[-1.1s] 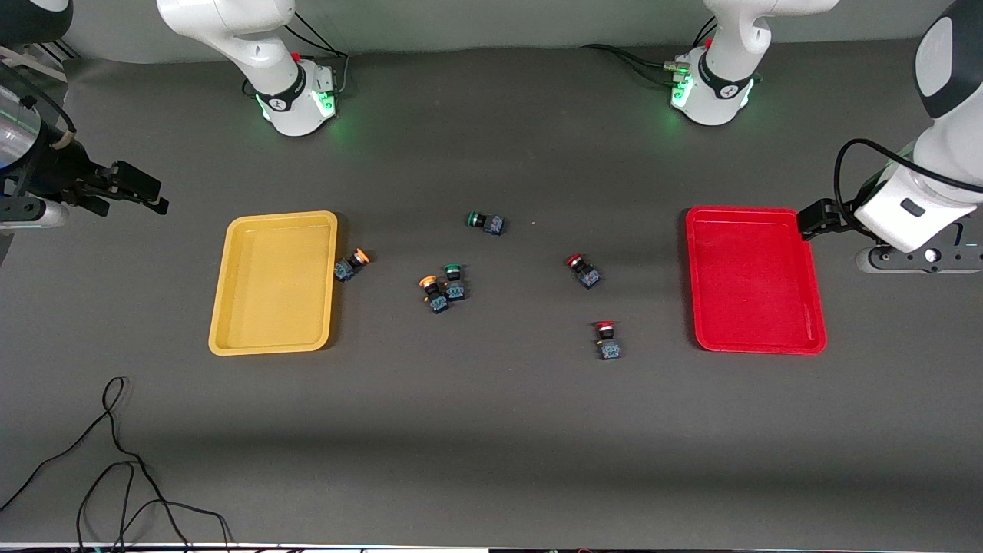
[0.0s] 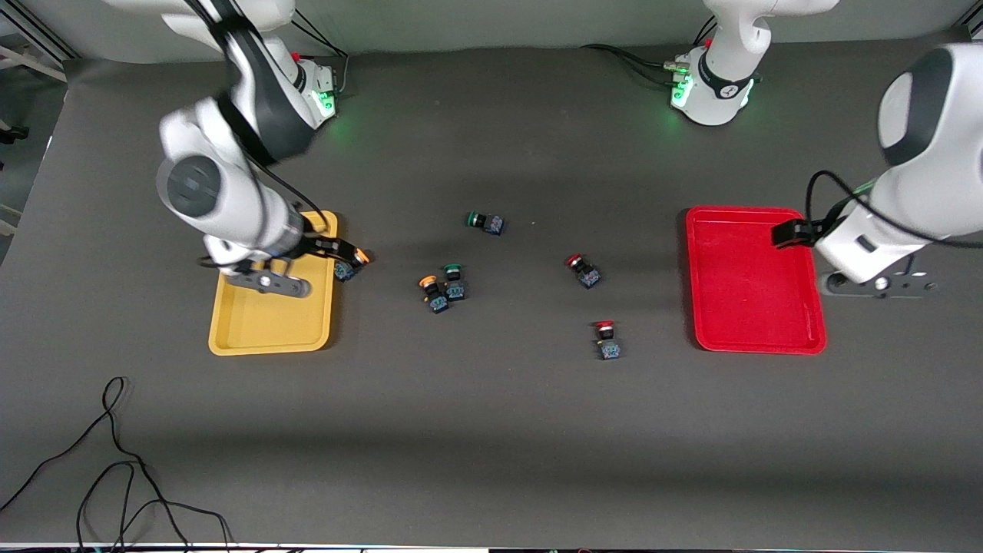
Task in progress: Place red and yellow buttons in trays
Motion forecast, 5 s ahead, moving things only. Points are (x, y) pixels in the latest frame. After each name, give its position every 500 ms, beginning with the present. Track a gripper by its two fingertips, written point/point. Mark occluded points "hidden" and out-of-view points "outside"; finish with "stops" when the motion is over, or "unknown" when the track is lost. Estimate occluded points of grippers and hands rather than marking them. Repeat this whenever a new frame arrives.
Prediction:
yellow-capped button: (352, 264) (352, 264) (352, 264) (352, 265) (338, 269) (286, 280) hidden hidden (287, 278) stops
red-capped button: (584, 270) (584, 270) hidden hidden hidden (678, 254) (733, 255) hidden hidden (722, 250) hidden
red-capped button: (608, 339) (608, 339) (608, 339) (608, 339) (608, 339) (608, 339) (608, 339) (608, 339) (608, 339) (607, 339) (643, 323)
robot's left gripper: (781, 244)/(842, 244) (679, 252)/(730, 252) (584, 272)/(624, 265) (580, 284)/(610, 276) (584, 279)/(601, 273) (698, 272)/(719, 268) (722, 265)/(741, 262) (706, 278)/(751, 273) (612, 331)/(654, 320) (597, 349)/(625, 342) (617, 338)/(635, 333)
robot's right gripper: (301, 249)/(345, 257) (334, 251)/(370, 266) (345, 252)/(378, 269) (358, 258)/(372, 266) (351, 259)/(366, 267) (280, 266)/(298, 274) (304, 267)/(341, 283) (375, 275)/(411, 290) (413, 290)/(450, 297) (419, 294)/(453, 299) (411, 301)/(448, 306)

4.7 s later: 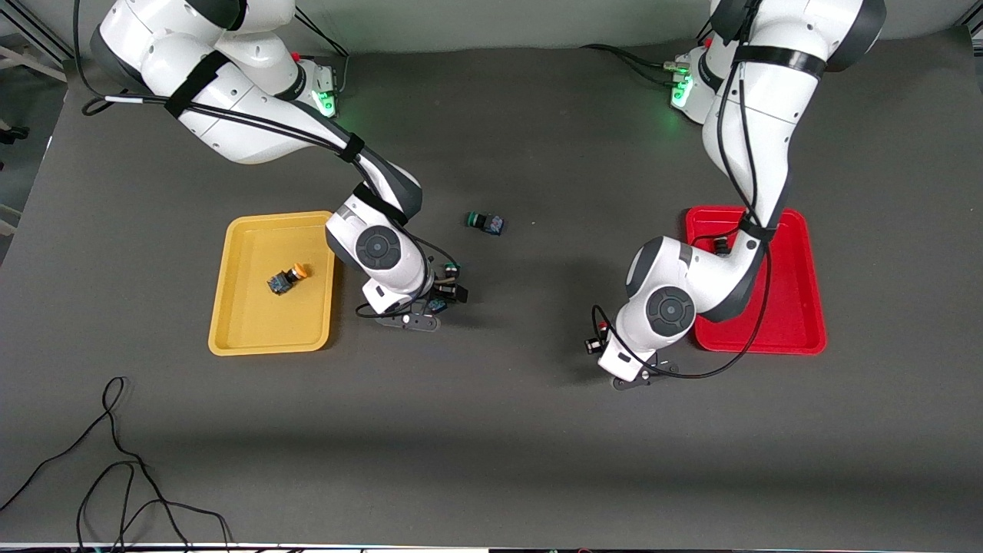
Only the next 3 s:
yellow-capped button: (435, 293) (436, 295) (427, 297) (419, 299) (412, 301) (287, 316) (287, 316)
red-capped button: (607, 339) (659, 315) (698, 311) (736, 306) (766, 303) stops
robot's left gripper: (600, 348)/(617, 343) (650, 326)/(669, 322) (769, 307)/(788, 306) (763, 296)/(802, 295) (804, 270)/(861, 268) (818, 270)/(883, 269) (816, 259)/(884, 258)
robot's right gripper: (420, 296)/(450, 300) (409, 305)/(446, 309) (411, 306)/(448, 310) (422, 307)/(441, 309) (371, 313)/(392, 312) (263, 311)/(290, 306) (201, 285)/(249, 280)

